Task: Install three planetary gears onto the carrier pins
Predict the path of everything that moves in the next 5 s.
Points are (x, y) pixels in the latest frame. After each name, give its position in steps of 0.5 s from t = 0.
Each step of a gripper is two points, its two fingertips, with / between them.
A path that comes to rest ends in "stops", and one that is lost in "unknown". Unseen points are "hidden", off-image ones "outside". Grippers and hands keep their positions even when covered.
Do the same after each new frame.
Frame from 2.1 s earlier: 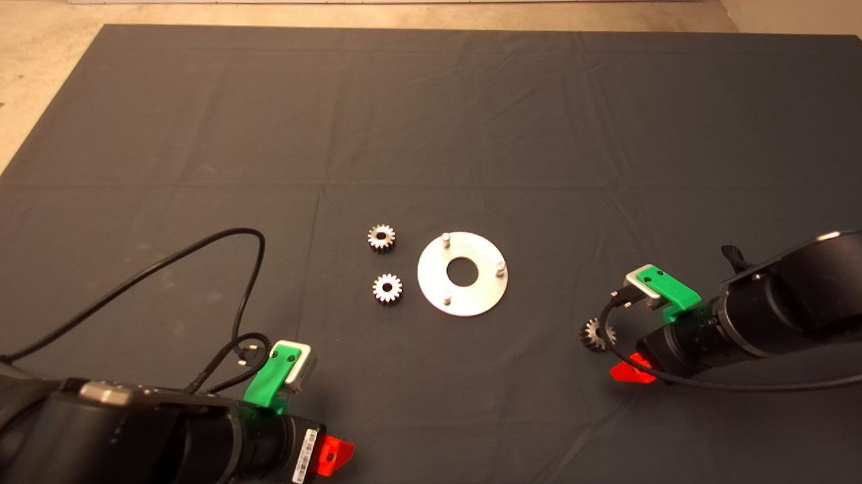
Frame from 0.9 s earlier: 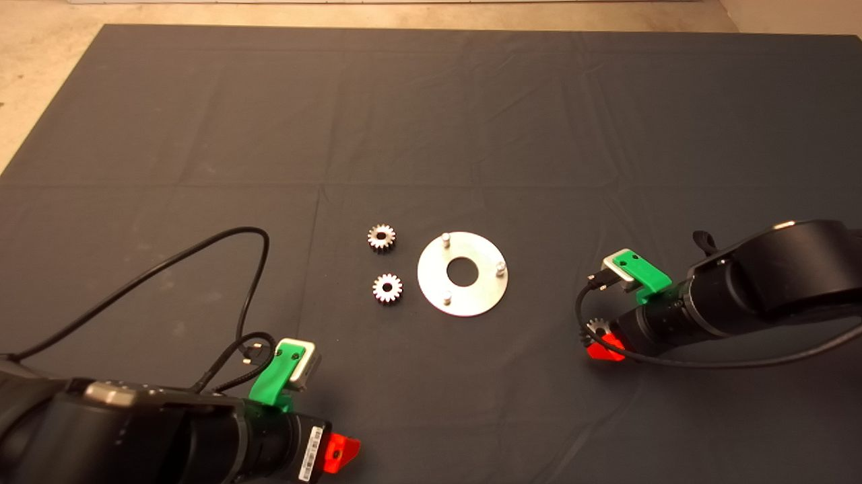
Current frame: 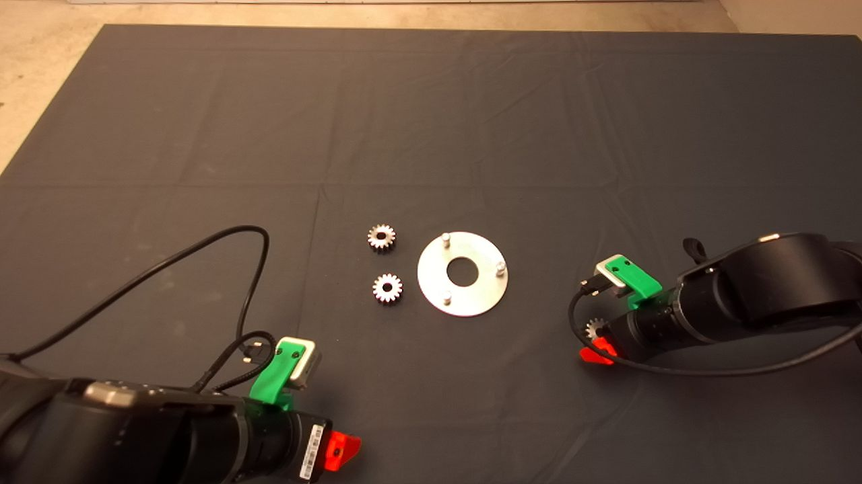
small silver gear: (597, 335) (597, 335) (597, 335) (597, 335) (597, 335) (597, 333) (597, 331) (598, 329) (597, 316) (596, 298) (595, 279)
robot's left gripper: (283, 428)/(351, 443) (284, 428)/(352, 443) (285, 428)/(353, 443) (286, 427)/(354, 442) (287, 427)/(355, 441) (293, 427)/(361, 442) (297, 427)/(364, 443) (298, 425)/(366, 441) (300, 424)/(368, 438) (304, 424)/(372, 438) (318, 425)/(386, 443)
robot's right gripper: (587, 354)/(637, 328) (584, 354)/(632, 328) (585, 354)/(626, 333) (587, 352)/(621, 334) (590, 348)/(618, 333) (592, 344)/(614, 333) (593, 340)/(612, 330) (593, 339)/(612, 330) (594, 337)/(611, 329) (596, 306)/(613, 298) (591, 288)/(609, 279)

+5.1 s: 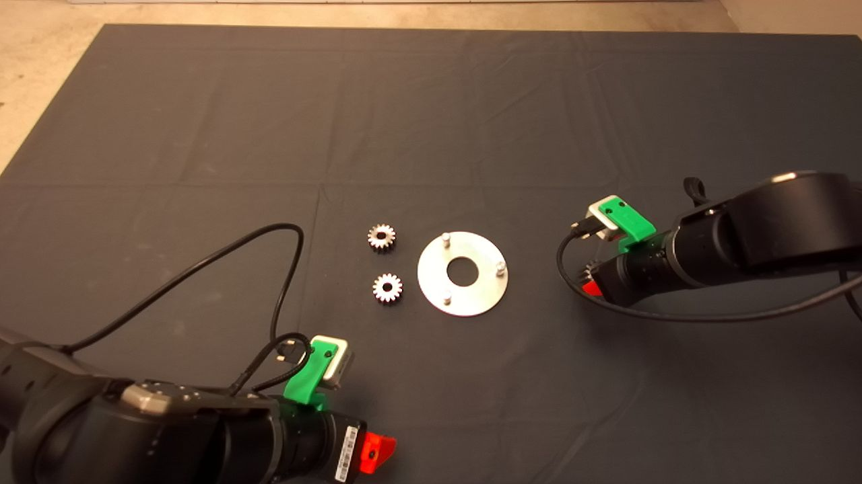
small silver gear: (595, 277) (570, 268) (544, 259) (522, 257) (508, 257) (504, 262) (504, 269) (506, 264) (501, 263) stops
robot's right gripper: (590, 287)/(607, 278) (568, 272)/(585, 263) (540, 266)/(556, 258) (516, 263)/(533, 255) (506, 266)/(523, 258) (503, 272)/(519, 263) (503, 277)/(520, 269) (503, 272)/(520, 264) stops

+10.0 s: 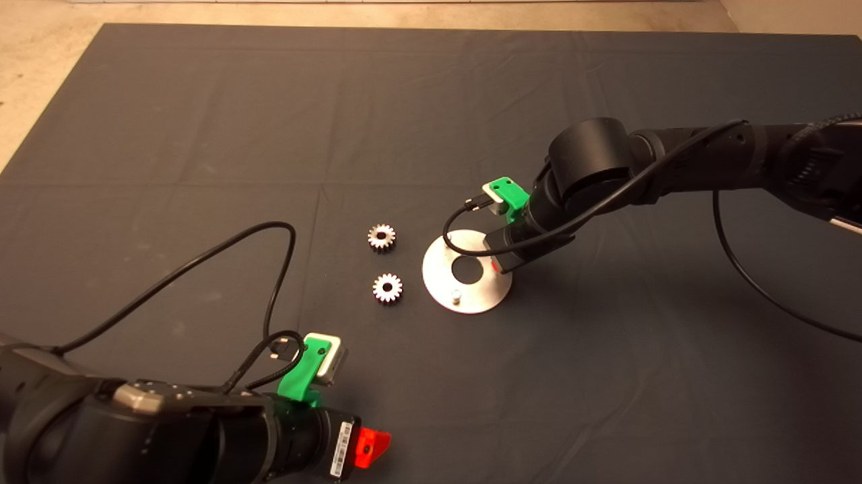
robot's left gripper: (312, 422)/(380, 438) (312, 422)/(380, 438) (312, 422)/(380, 438) (312, 422)/(380, 438) (312, 422)/(380, 438) (312, 422)/(380, 438) (312, 422)/(380, 438) (311, 422)/(378, 437) (298, 382)/(362, 411) (277, 346)/(332, 391) (312, 307)/(361, 351)
robot's right gripper: (500, 267)/(516, 260) (499, 267)/(516, 260) (499, 267)/(516, 260) (498, 268)/(517, 259) (496, 268)/(519, 257) (493, 271)/(523, 257) (521, 292)/(556, 272) (631, 352)/(670, 332) (642, 375)/(682, 356) (642, 379)/(682, 360) (641, 385)/(681, 366)

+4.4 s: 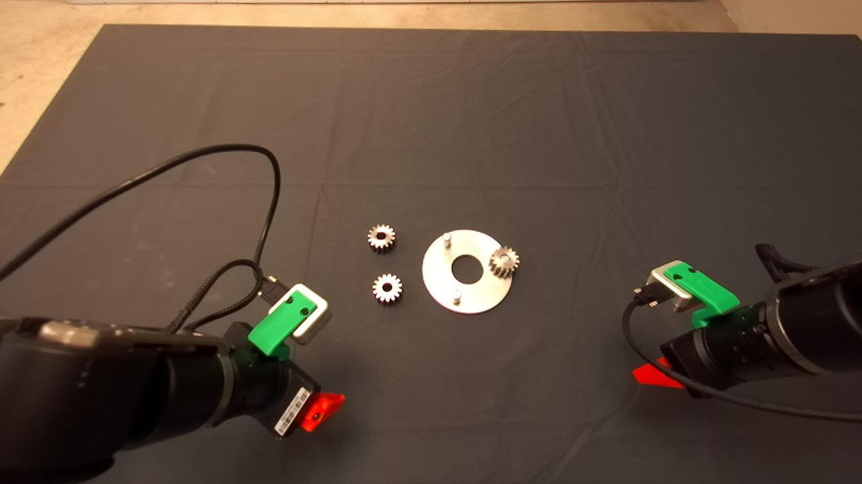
robot's left gripper: (278, 352)/(335, 396) (302, 312)/(351, 355) (340, 302)/(386, 344) (357, 283)/(403, 324) (359, 273)/(402, 310) (363, 272)/(401, 305) (366, 274)/(399, 303) (372, 277)/(400, 301) (372, 278)/(401, 303) (376, 286)/(402, 307) (379, 289)/(399, 306)

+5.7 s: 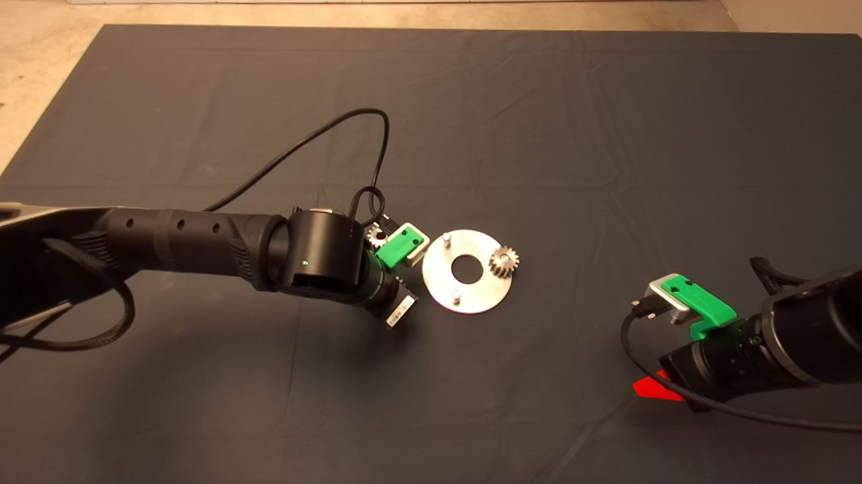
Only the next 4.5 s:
robot's left gripper: (381, 288)/(398, 301) (382, 287)/(396, 299) (390, 303)/(403, 316) (431, 310)/(443, 326) (460, 313)/(473, 329) (463, 305)/(475, 321) (450, 304)/(460, 319) (444, 291)/(454, 306) stops
robot's right gripper: (642, 390)/(682, 371) (642, 390)/(682, 371) (642, 390)/(682, 371) (642, 390)/(682, 371) (643, 390)/(683, 371) (679, 387)/(722, 372) (688, 387)/(731, 372) stops

